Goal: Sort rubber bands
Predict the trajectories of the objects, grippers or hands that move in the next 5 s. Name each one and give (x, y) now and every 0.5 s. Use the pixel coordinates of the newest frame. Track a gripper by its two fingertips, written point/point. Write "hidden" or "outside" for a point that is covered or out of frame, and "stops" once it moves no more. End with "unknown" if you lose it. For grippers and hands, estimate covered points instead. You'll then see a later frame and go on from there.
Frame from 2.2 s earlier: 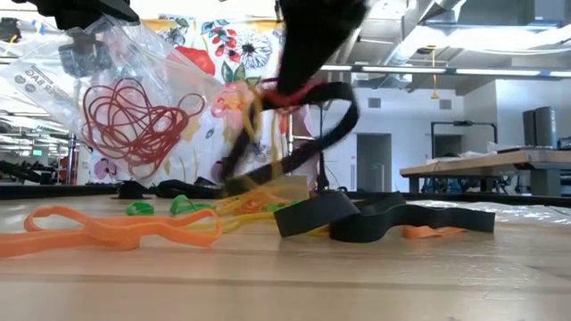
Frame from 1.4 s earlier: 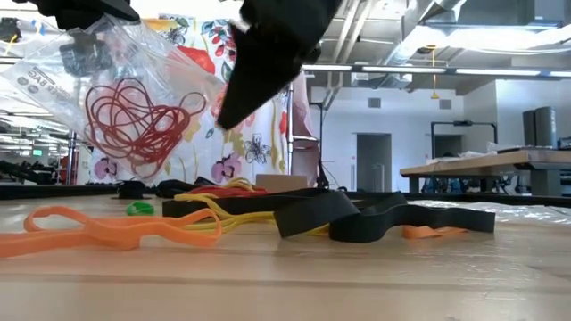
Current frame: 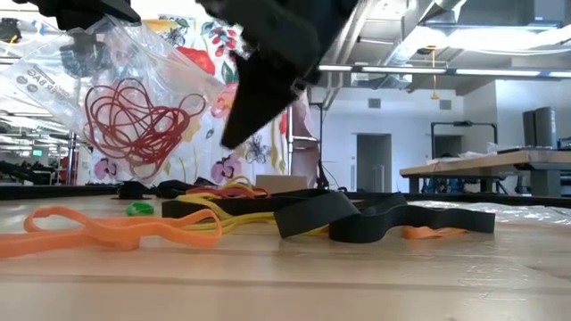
thin red rubber band: (227, 193) (227, 193) (227, 193) (229, 193) (235, 171) (246, 115) (257, 60) (274, 45) (283, 67) (329, 63) (352, 30)
thin yellow rubber band: (233, 186) (233, 186) (233, 187) (233, 188) (231, 178) (228, 154) (224, 130) (269, 125) (262, 142) (292, 156) (374, 191)
robot's right gripper: (228, 145)/(228, 145) (226, 158)/(230, 158) (228, 192)/(241, 188) (232, 198)/(238, 197) (218, 177)/(218, 177) (236, 55)/(236, 55) outside (286, 4)/(286, 4) (311, 13)/(311, 13) (322, 23)/(322, 23) outside

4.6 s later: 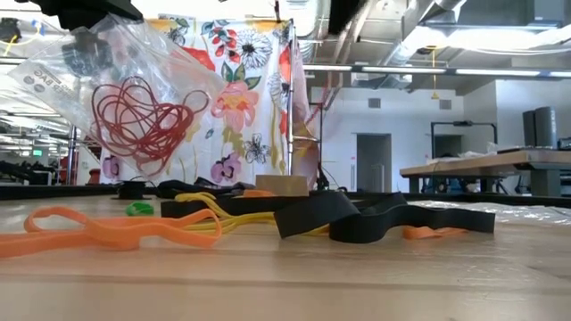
clear zip bag with red bands: (117, 92) (114, 91) (113, 91) (113, 90) (110, 78) (114, 69) (121, 61) (128, 53) (129, 51) stops
thin red rubber band: (341, 61) (355, 22) (302, 15) (234, 37) (187, 36) (180, 32) (181, 31) (183, 29) (184, 35) (185, 42) (183, 49)
thin yellow rubber band: (301, 159) (393, 199) hidden hidden hidden hidden hidden hidden hidden hidden hidden
robot's left gripper: (142, 21)/(142, 21) (142, 19)/(142, 19) (140, 19)/(140, 19) (140, 18)/(140, 18) (133, 5)/(133, 5) (138, 4)/(138, 4) outside outside stops
robot's right gripper: (333, 37)/(333, 37) outside outside outside outside outside outside outside outside outside (184, 8)/(184, 8)

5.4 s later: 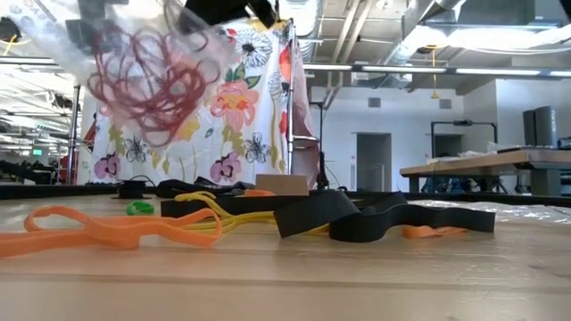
clear zip bag with red bands: (125, 51) (128, 52) (140, 52) (126, 55) (129, 46) (153, 26) (160, 42) (167, 58) (202, 93) (216, 113) (203, 113)
thin red rubber band: (185, 58) (178, 71) (179, 82) (164, 89) (161, 79) (176, 50) (185, 68) (194, 86) (239, 122) (251, 145) (228, 143)
robot's left gripper: outside outside outside outside outside outside outside outside (175, 22)/outside (232, 17)/outside (254, 34)/(249, 10)
robot's right gripper: (181, 27)/(181, 27) (173, 24)/(179, 30) outside/(197, 3) (276, 28)/(280, 30) (290, 44)/(291, 55) (243, 39)/(248, 42) (232, 29)/(235, 31) (236, 33)/(236, 33) (288, 40)/(288, 40) (266, 68)/(266, 68) (259, 63)/(259, 63)

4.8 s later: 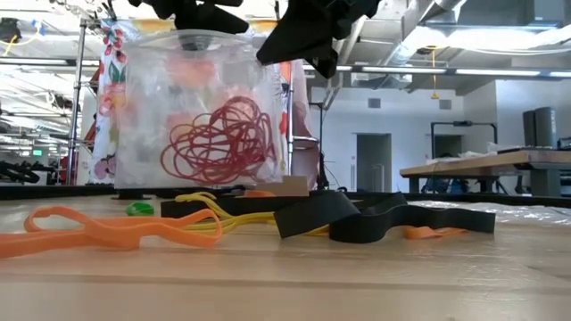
clear zip bag with red bands: (200, 111) (204, 115) (202, 112) (202, 113) (199, 115) (202, 120) (200, 117) (197, 116) (196, 117) (195, 120) (196, 122)
robot's left gripper: (246, 28)/(241, 5) (264, 48)/(261, 26) (265, 64)/(262, 45) (265, 61)/(264, 45) (264, 53)/(263, 51) (259, 54)/(259, 53) (247, 44)/(246, 43) (246, 42)/(246, 41) (246, 44)/(246, 43) (243, 47)/(243, 46) (239, 56)/(239, 55)
robot's right gripper: (260, 61)/(260, 61) (258, 61)/(258, 61) (257, 60)/(257, 60) (259, 62)/(259, 62) (259, 62)/(259, 62) (260, 64)/(260, 64) (253, 54)/(253, 54) (247, 45)/(247, 47) (246, 46)/(246, 46) (248, 50)/(248, 50) (249, 52)/(249, 52)

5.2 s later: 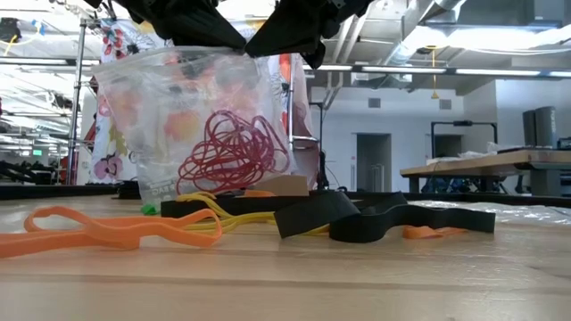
clear zip bag with red bands: (196, 123) (199, 121) (200, 118) (196, 103) (201, 106) (207, 109) (209, 111) (209, 112) (209, 113) (212, 111) (215, 109)
thin red rubber band: (234, 152) (237, 151) (237, 150) (230, 134) (231, 138) (232, 141) (231, 145) (229, 148) (228, 150) (231, 148) (234, 145)
green rubber band: (151, 210) (155, 207) (161, 204) stops
robot's left gripper: (242, 52)/(242, 51) (246, 50)/(246, 49) (244, 47)/(244, 46) (231, 24)/(231, 24) (235, 27)/(235, 26) (236, 31)/(236, 30) (236, 43)/(236, 43) (238, 51)/(238, 50) (238, 48)/(238, 48) (243, 43)/(243, 42) (243, 42)/(243, 42)
robot's right gripper: (249, 51)/(249, 51) (252, 37)/(253, 45) (268, 48)/(270, 54) (310, 43)/(311, 51) (283, 12)/(284, 21) (252, 30)/(254, 37) (253, 42)/(256, 48) (254, 44)/(256, 49) (249, 31)/(251, 38) stops

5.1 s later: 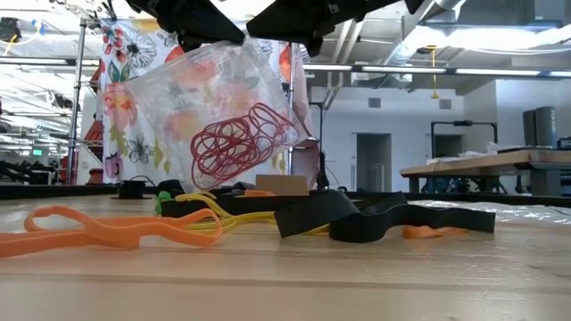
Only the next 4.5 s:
thin red rubber band: (235, 144) (235, 144) (234, 144) (234, 144) (232, 145) (223, 153) (221, 153) (229, 145) stops

